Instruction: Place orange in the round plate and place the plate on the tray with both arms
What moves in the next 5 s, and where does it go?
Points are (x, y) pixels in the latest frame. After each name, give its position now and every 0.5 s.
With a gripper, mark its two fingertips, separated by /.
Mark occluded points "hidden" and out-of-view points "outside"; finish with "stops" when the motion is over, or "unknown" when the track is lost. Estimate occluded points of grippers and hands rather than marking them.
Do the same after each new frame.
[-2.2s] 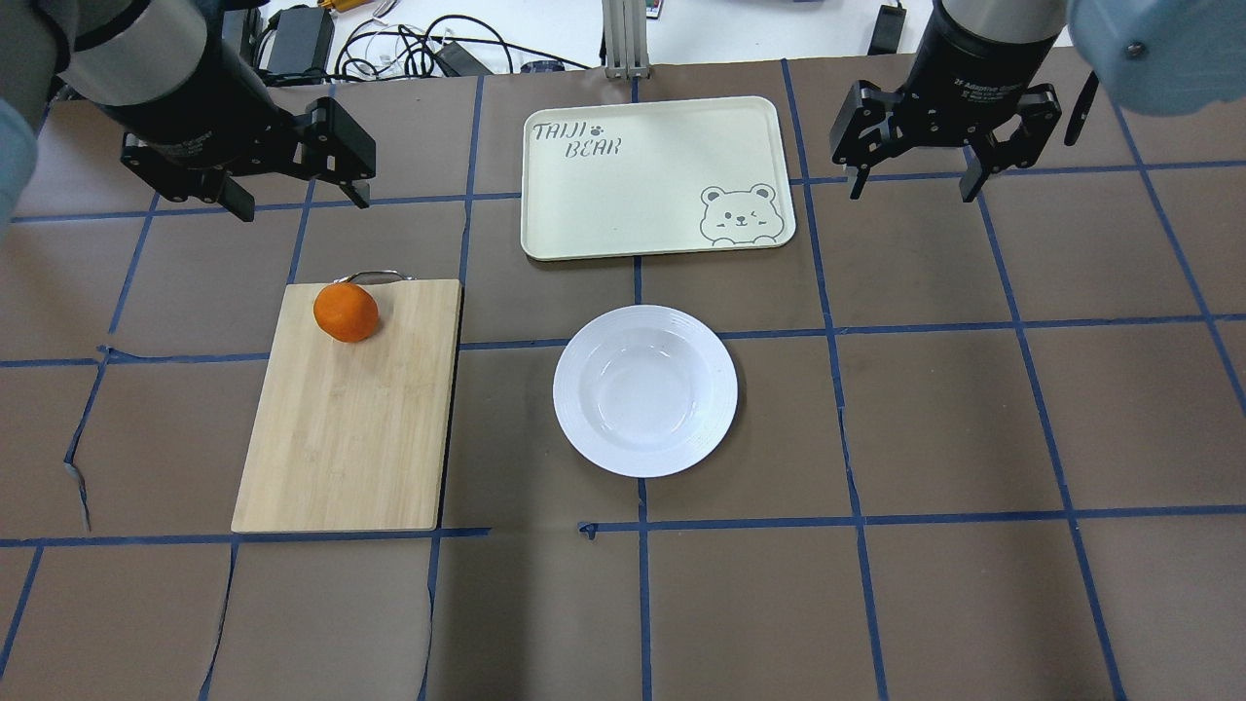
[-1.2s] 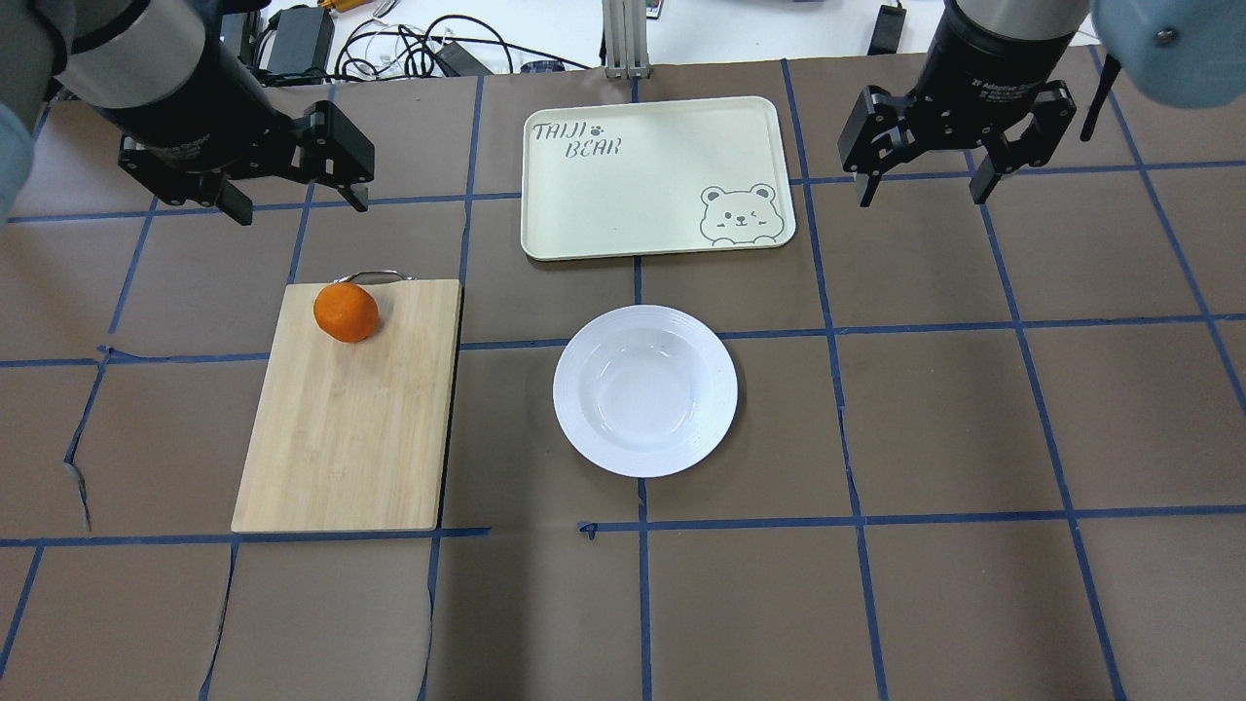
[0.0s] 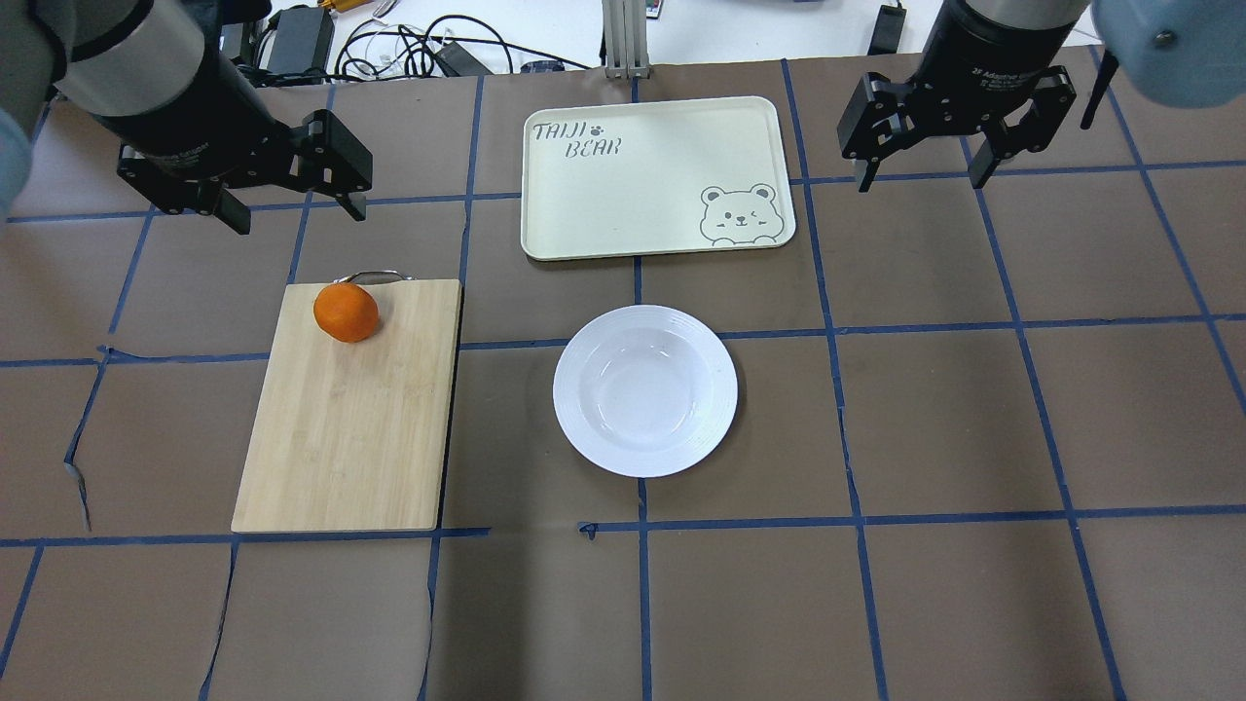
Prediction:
orange: (347, 312) (347, 312) (347, 312) (347, 312) (347, 312) (348, 296) (447, 296) (594, 347) (632, 379) stops
robot's left gripper: (249, 226)/(355, 213) (217, 235)/(320, 219) (245, 232)/(330, 222) (298, 273)/(370, 270) (311, 298)/(376, 300) (322, 292)/(371, 294) (410, 274)/(463, 275) (570, 342)/(625, 329) (613, 383)/(668, 368) (553, 325)/(625, 298) (419, 233)/(503, 204)

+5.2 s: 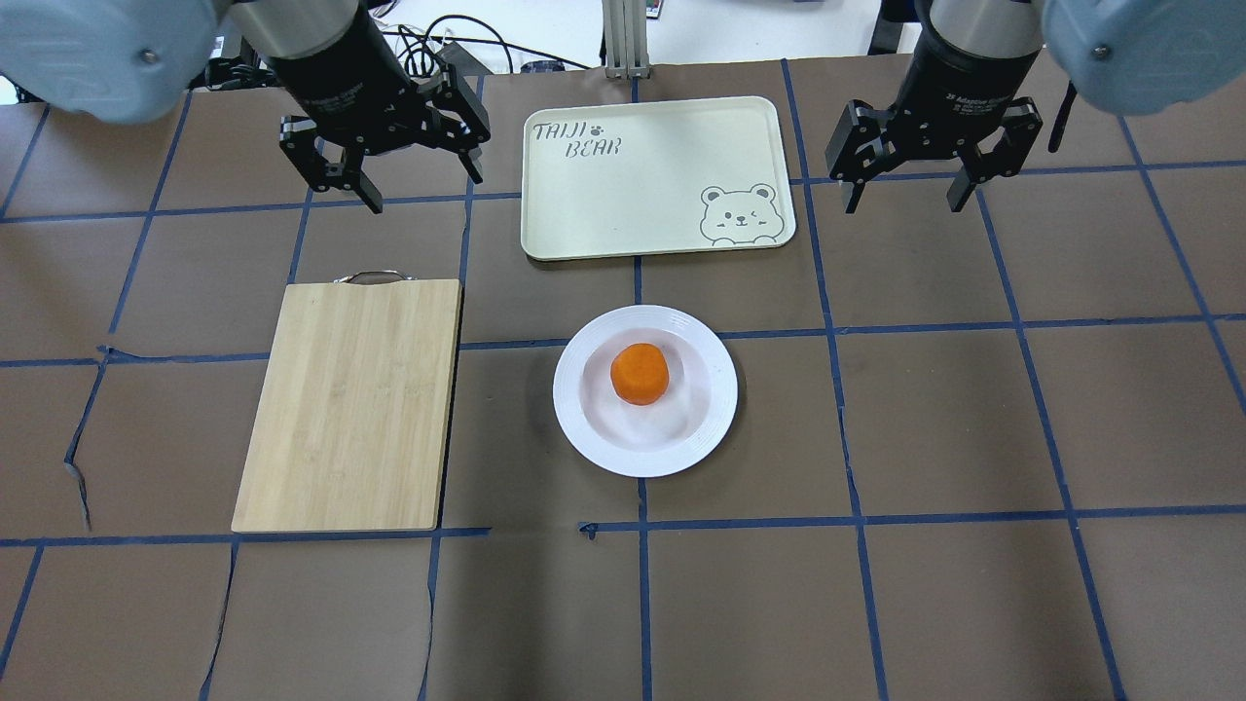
orange: (639, 374) (639, 374) (639, 374) (639, 374) (639, 374) (639, 374) (639, 371) (645, 346) (645, 281) (641, 223) (639, 158)
white round plate: (644, 389) (644, 389) (644, 389) (644, 389) (644, 389) (644, 389) (647, 387) (647, 374) (645, 312) (644, 253) (641, 182)
robot's left gripper: (382, 204)/(473, 175) (345, 211)/(445, 181) (298, 212)/(401, 202) stops
robot's right gripper: (851, 206)/(948, 205) (793, 233)/(873, 243) (738, 303)/(803, 316) (704, 343)/(761, 360) (691, 363)/(738, 380) (686, 374)/(726, 390) (692, 381)/(715, 390) (701, 376)/(706, 378) (699, 323)/(703, 324) (698, 222)/(703, 223) (689, 177)/(693, 179)

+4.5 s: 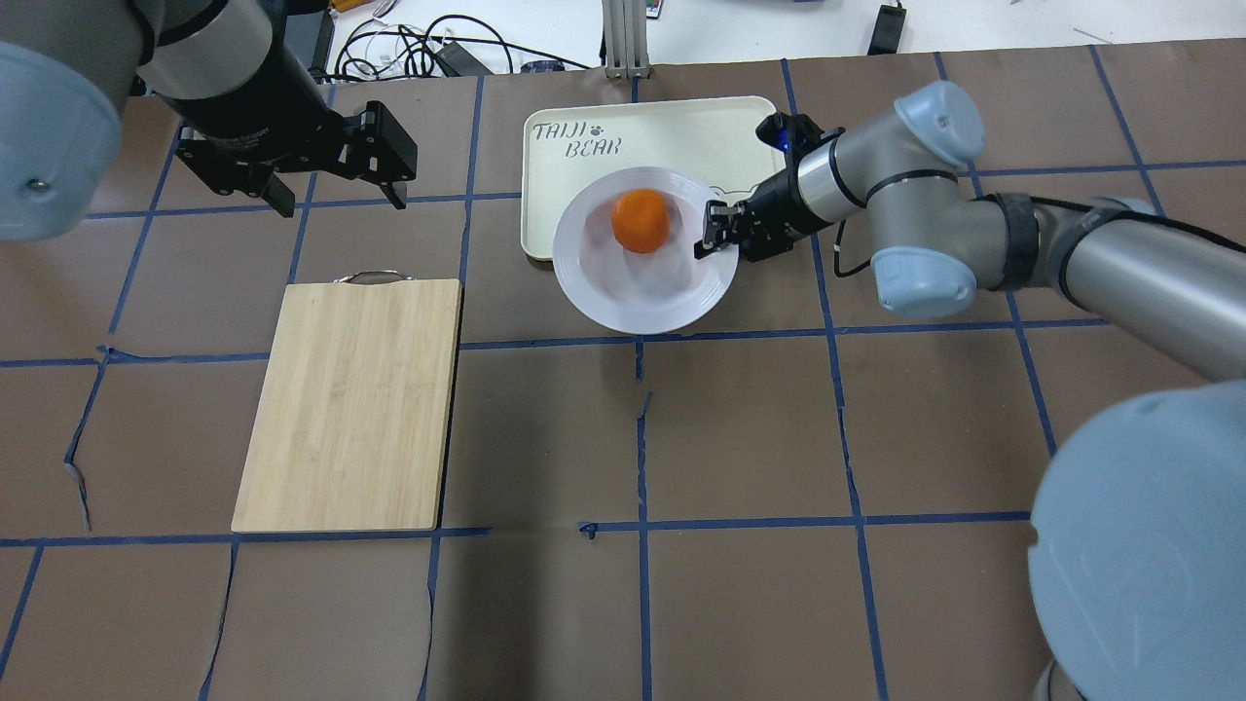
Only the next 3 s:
orange: (641, 220) (639, 154) stops
white round plate: (644, 249) (641, 178) stops
robot's right gripper: (698, 217)/(702, 218) (689, 176)/(693, 178) (688, 175)/(695, 178) (704, 140)/(749, 159) (761, 118)/(834, 140) (828, 159)/(925, 171) (856, 179)/(959, 185)

